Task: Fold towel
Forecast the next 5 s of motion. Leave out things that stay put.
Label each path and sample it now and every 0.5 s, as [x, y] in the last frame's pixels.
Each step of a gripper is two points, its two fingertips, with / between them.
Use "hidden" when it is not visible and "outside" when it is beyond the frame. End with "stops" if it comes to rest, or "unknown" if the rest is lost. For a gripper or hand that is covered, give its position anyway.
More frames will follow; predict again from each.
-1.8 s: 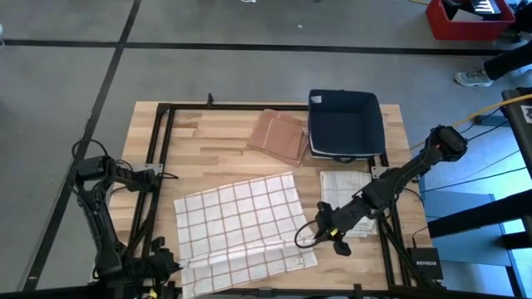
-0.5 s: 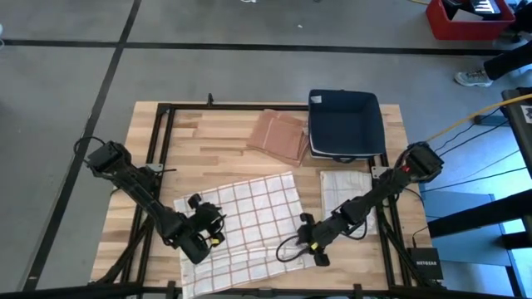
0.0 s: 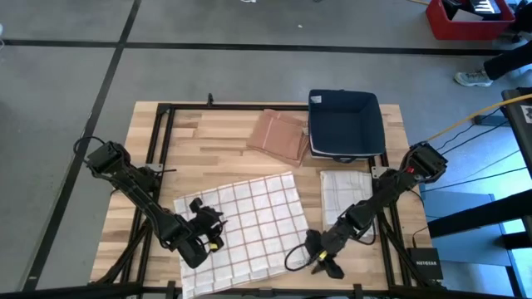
robot's left gripper: [224, 214]/[227, 220] [217, 257]/[218, 264] [208, 242]/[209, 249] [199, 243]/[200, 250] [205, 237]/[206, 245] [206, 230]/[207, 237] [211, 230]/[212, 242] [197, 229]/[197, 241] stops
robot's right gripper: [312, 275]/[309, 267] [292, 250]/[291, 241] [289, 244]/[287, 235] [294, 230]/[293, 222] [298, 236]/[296, 228] [292, 219]/[291, 210] [289, 216]/[289, 208] [290, 223]/[290, 209] [285, 216]/[286, 201] [295, 226]/[294, 212] [300, 233]/[299, 221]

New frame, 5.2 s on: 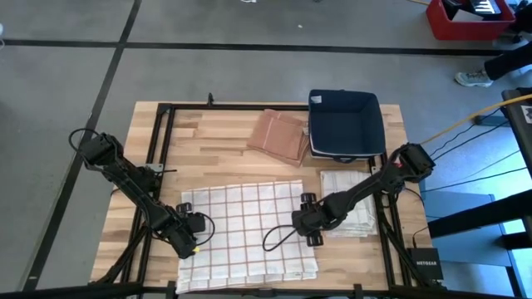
robot's left gripper: [195, 227]/[196, 239] [195, 227]/[196, 239] [196, 230]/[196, 236] [195, 234]/[195, 234] [192, 233]/[192, 239] [191, 236]/[192, 244] [191, 236]/[192, 244] [192, 236]/[193, 244] [191, 236]/[192, 246] [191, 241]/[191, 243] [191, 230]/[191, 230]
robot's right gripper: [302, 229]/[301, 217] [302, 227]/[301, 215] [301, 223]/[301, 217] [301, 219]/[301, 217] [303, 227]/[302, 216] [301, 228]/[299, 216] [301, 228]/[299, 216] [299, 229]/[297, 217] [301, 227]/[299, 216] [303, 220]/[303, 215] [304, 211]/[304, 211]

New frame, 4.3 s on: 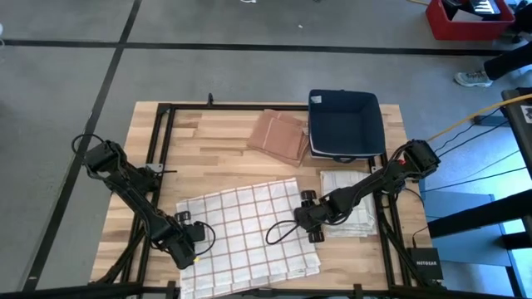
white checked towel: [244, 237] [245, 228] [246, 220] [248, 211] [247, 217] [246, 220] [246, 212] stops
robot's left gripper: [191, 237]/[191, 244] [192, 239]/[192, 239] [189, 214]/[189, 214] [188, 218]/[188, 218] [192, 249]/[192, 249] [188, 208]/[188, 209] [185, 196]/[186, 198] [200, 200]/[204, 208] [231, 209]/[234, 218] [245, 200]/[246, 209] [243, 204]/[244, 212]
robot's right gripper: [303, 224]/[302, 213] [303, 217]/[303, 216] [304, 198]/[304, 198] [308, 193]/[308, 193] [318, 234]/[318, 233] [312, 205]/[312, 204] [307, 199]/[308, 195] [317, 209]/[318, 197] [309, 221]/[309, 209] [310, 223]/[310, 211] [304, 228]/[303, 216]

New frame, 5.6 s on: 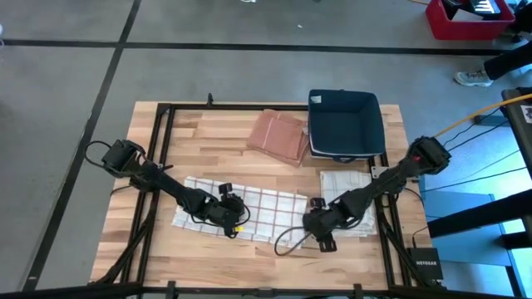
robot's left gripper: [243, 204]/[244, 212] [243, 203]/[244, 212] [244, 203]/[245, 212] [243, 204]/[245, 212] [249, 211]/[249, 220] [252, 212]/[252, 221] [247, 211]/[247, 221] [251, 216]/[250, 225] [257, 217]/[255, 227] [232, 214]/[232, 223] [237, 216]/[237, 225]
robot's right gripper: [313, 238]/[311, 226] [309, 228]/[303, 220] [301, 226]/[294, 220] [293, 225]/[291, 223] [297, 230]/[296, 229] [291, 224]/[290, 223] [268, 218]/[268, 218] [277, 222]/[277, 222] [260, 221]/[260, 221] [253, 218]/[253, 217] [239, 213]/[238, 212]

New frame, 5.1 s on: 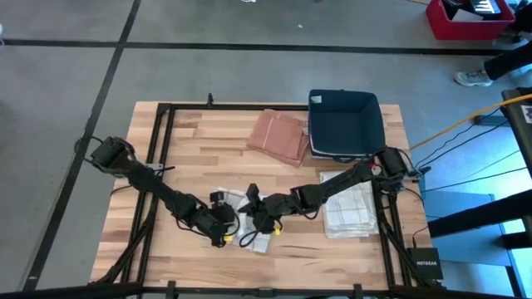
robot's left gripper: [234, 215]/[234, 224] [217, 210]/[219, 219] [212, 214]/[214, 223] [227, 213]/[228, 223] [231, 218]/[233, 227] [239, 222]/[240, 231] [235, 207]/[238, 215] [204, 184]/[211, 190] [214, 200]/[219, 207] [210, 222]/[214, 230] [210, 222]/[214, 229]
robot's right gripper: [239, 212]/[238, 212] [238, 211]/[237, 210] [230, 216]/[228, 208] [232, 218]/[229, 207] [234, 214]/[232, 202] [263, 226]/[261, 215] stops

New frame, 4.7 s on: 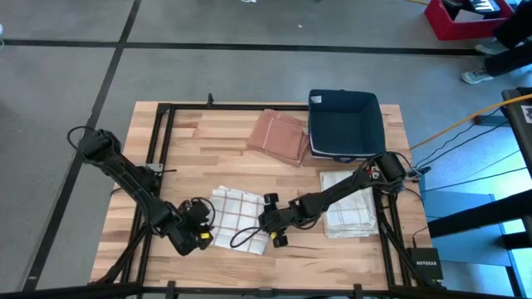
white checked towel: [236, 220] [235, 220] [232, 219] [227, 218] [225, 218] stops
robot's left gripper: [209, 222]/[214, 229] [211, 224]/[212, 226] [202, 218]/[203, 218] [195, 212]/[195, 212] [188, 212]/[192, 219] [206, 193]/[211, 201] [196, 184]/[203, 188] [207, 192]/[213, 199] [230, 190]/[232, 200] [244, 178]/[245, 188] [241, 184]/[241, 196]
robot's right gripper: [261, 228]/[259, 217] [262, 228]/[260, 217] [262, 228]/[260, 217] [262, 228]/[260, 217] [262, 228]/[260, 217] [236, 230]/[236, 218] [244, 234]/[243, 223] [247, 228]/[246, 216] [279, 235]/[278, 223] [282, 236]/[280, 224] [283, 223]/[283, 212]

